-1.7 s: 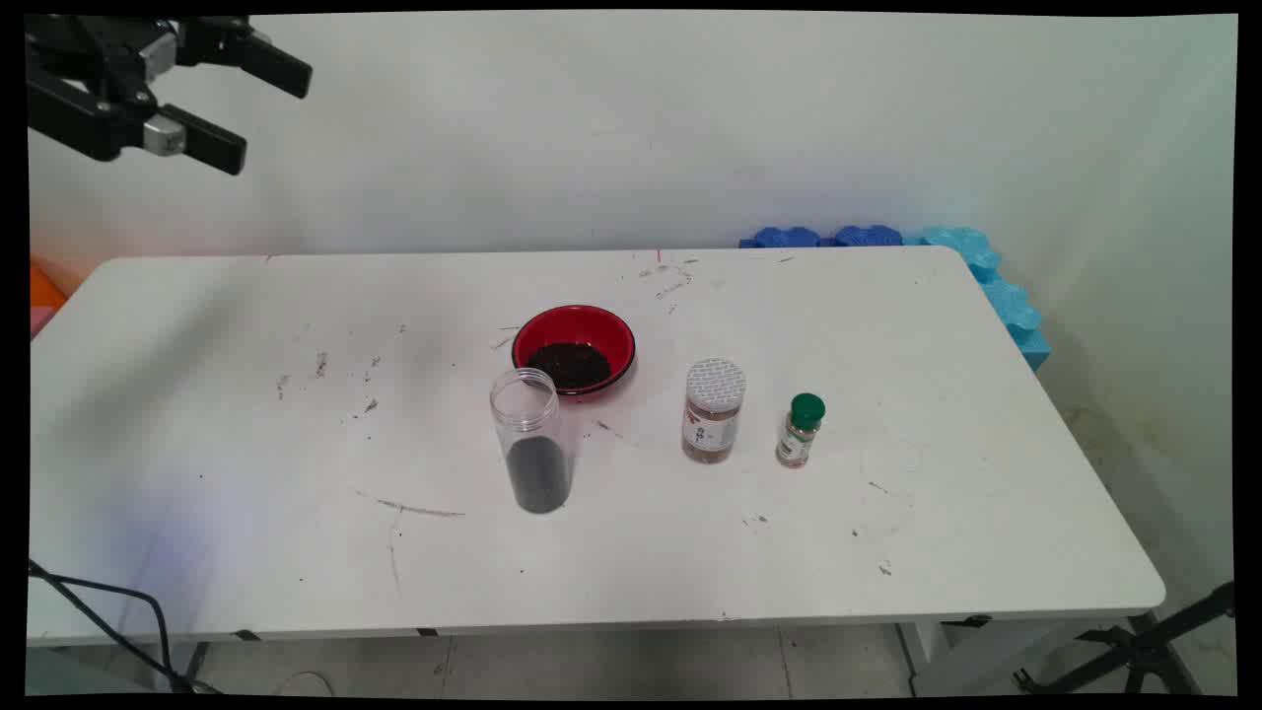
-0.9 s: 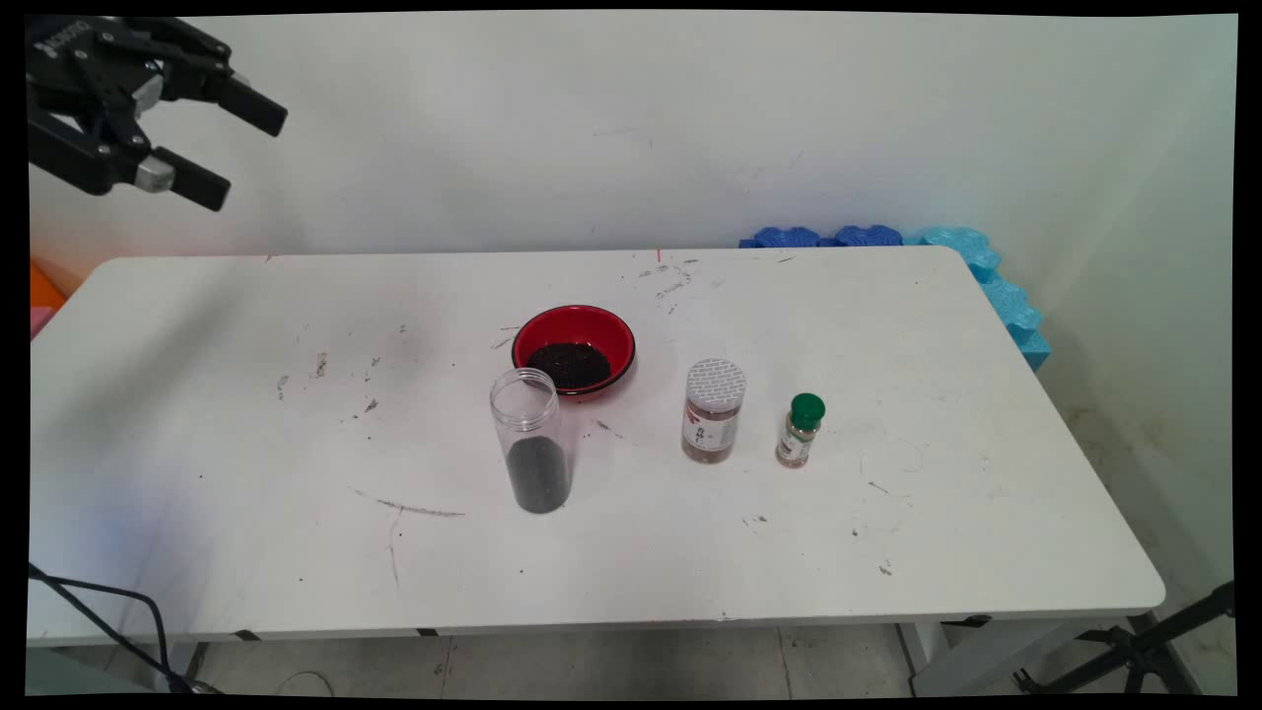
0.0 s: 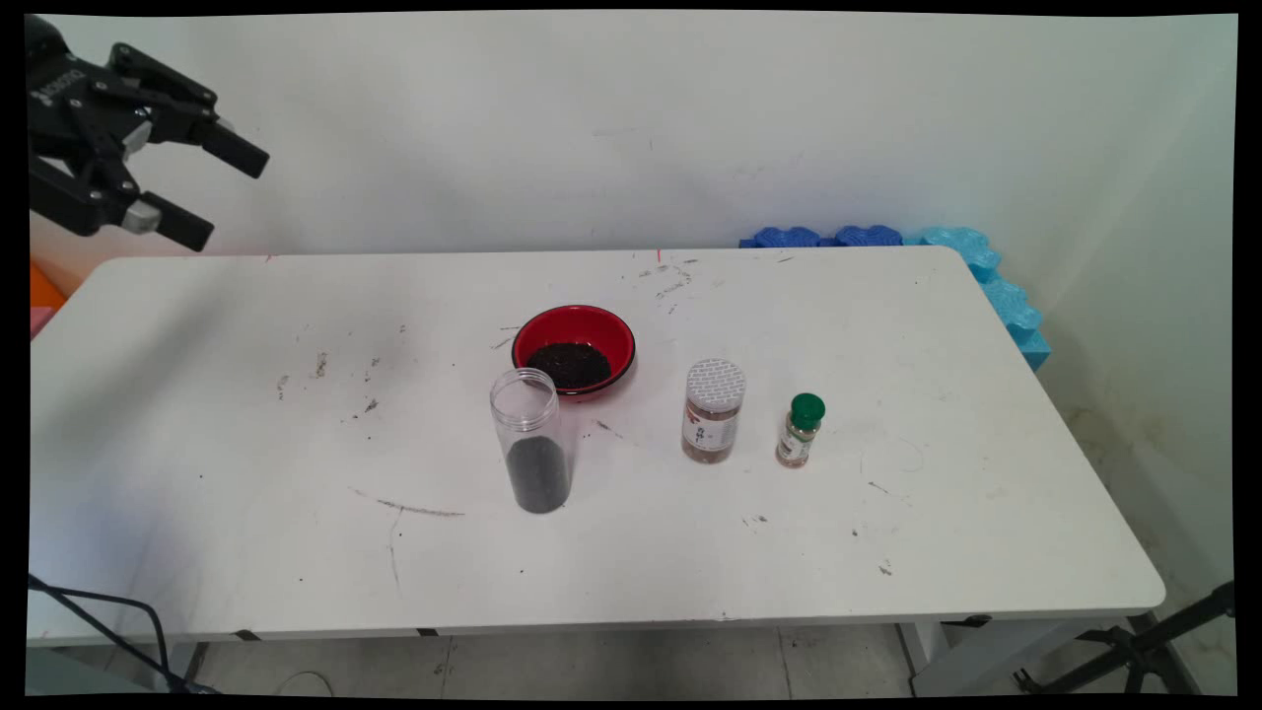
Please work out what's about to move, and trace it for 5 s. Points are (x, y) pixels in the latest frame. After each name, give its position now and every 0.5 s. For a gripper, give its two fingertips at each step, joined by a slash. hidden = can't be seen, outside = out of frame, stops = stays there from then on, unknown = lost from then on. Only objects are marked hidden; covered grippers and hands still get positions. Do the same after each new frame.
clear tall jar with black seeds: (530, 440) (530, 440) (530, 440) (530, 440) (530, 440) (530, 440) (530, 440) (531, 440) (534, 440) (532, 423) (523, 386)
black two-finger robot gripper: (205, 235)/(262, 164) (196, 249)/(252, 177) (195, 284)/(247, 211) (263, 352)/(294, 277) (351, 426)/(363, 353) (418, 448)/(422, 376) (481, 462)/(478, 392) (525, 466)/(519, 400) (540, 462)/(533, 408) (539, 446)/(535, 400) (532, 409)/(530, 363)

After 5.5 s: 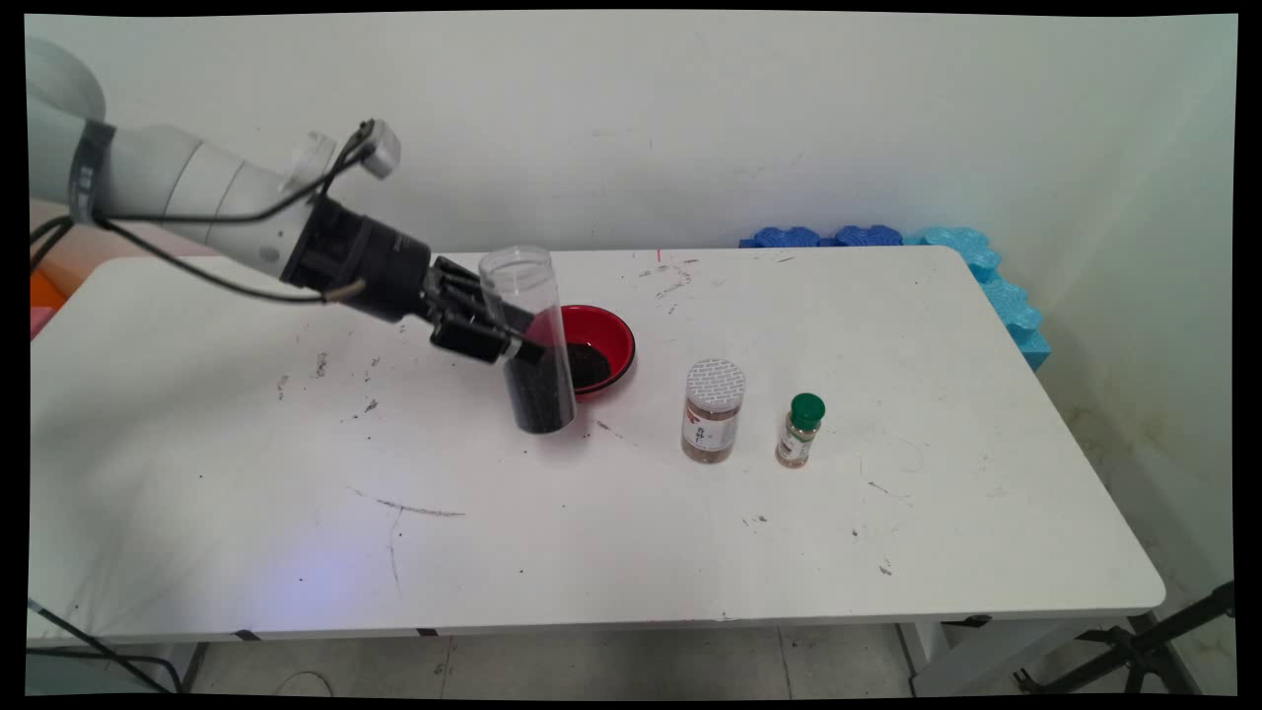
clear tall jar with black seeds: (529, 339) (538, 329) (547, 319) (562, 316) (577, 314) (592, 311) (601, 298) (610, 280) (618, 262) (623, 250) (626, 243)
black two-finger robot gripper: (542, 357)/(540, 325) (552, 333)/(545, 320) (561, 309)/(549, 314) (574, 294)/(556, 318) (587, 281)/(563, 323) (600, 268)/(571, 327) (605, 260)/(584, 323) (613, 245)/(596, 308) (620, 229)/(608, 292) (625, 220)/(616, 282) (627, 215)/(621, 276)

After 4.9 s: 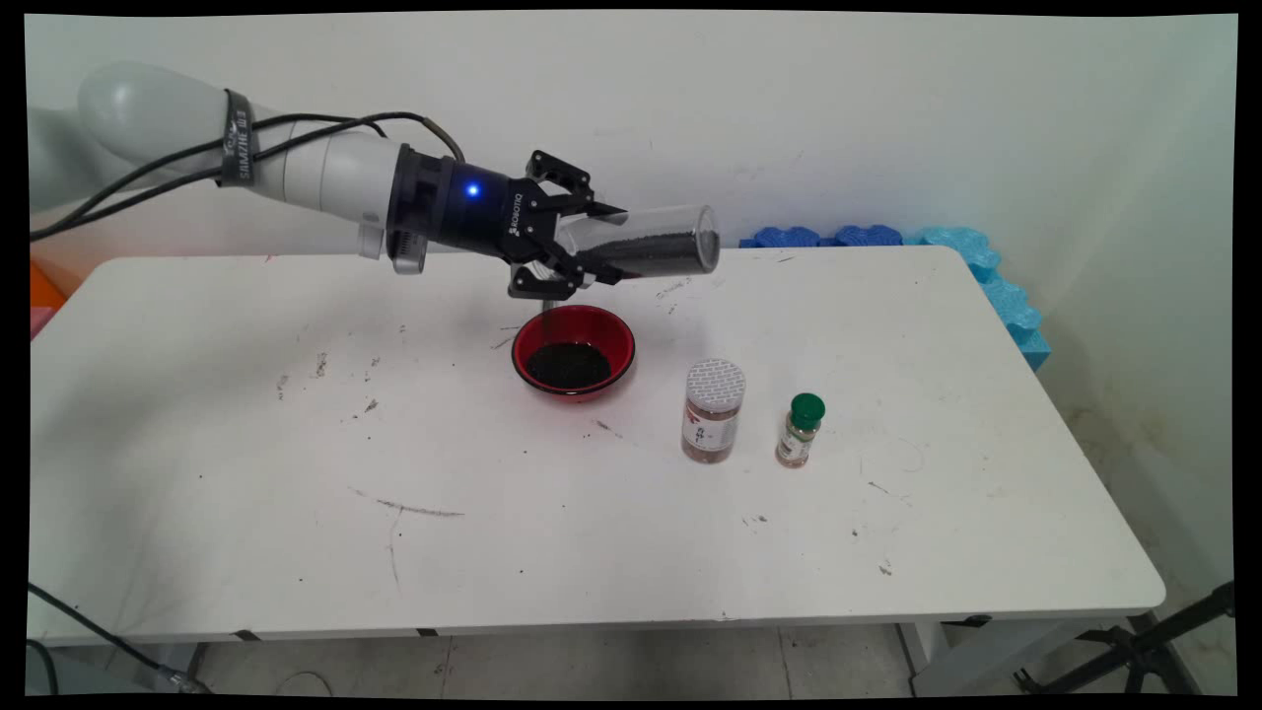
clear tall jar with black seeds: (625, 245) (628, 239) (628, 234) (626, 234) (625, 245) (626, 262) (623, 275) (616, 283) (599, 299) (572, 321) (554, 325)
black two-finger robot gripper: (627, 217)/(619, 278) (628, 211)/(624, 271) (628, 206)/(624, 267) (626, 207)/(622, 268) (626, 214)/(617, 276) (629, 224)/(611, 287) (630, 238)/(606, 295) (628, 255)/(600, 300) (613, 283)/(588, 306) (584, 320)/(573, 315) (564, 339)/(561, 311)

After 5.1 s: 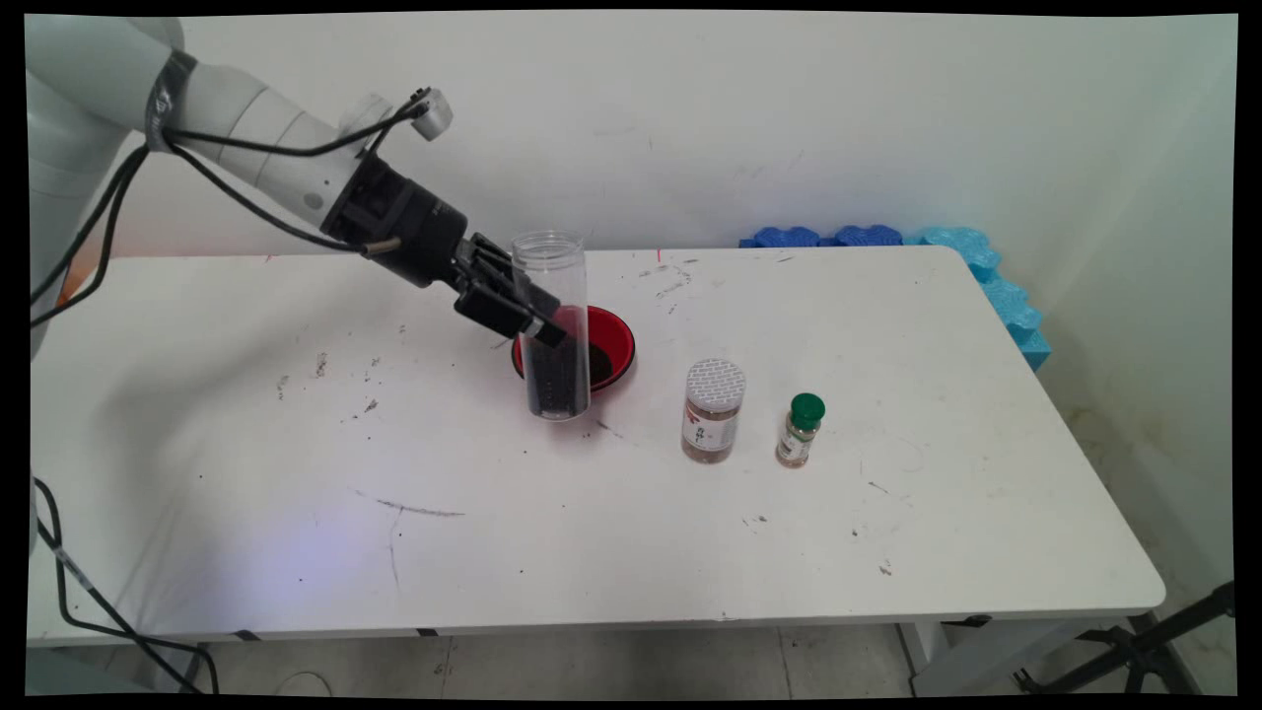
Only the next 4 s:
clear tall jar with black seeds: (552, 325) (542, 336) (538, 347) (540, 373) (550, 391) (553, 409) (560, 416) (560, 423) (560, 429)
black two-finger robot gripper: (562, 341)/(560, 310) (548, 358)/(548, 316) (542, 371)/(544, 325) (542, 398)/(544, 351) (556, 418)/(554, 371) (561, 434)/(558, 387) (570, 440)/(564, 392) (570, 446)/(564, 400) (570, 453)/(564, 407)

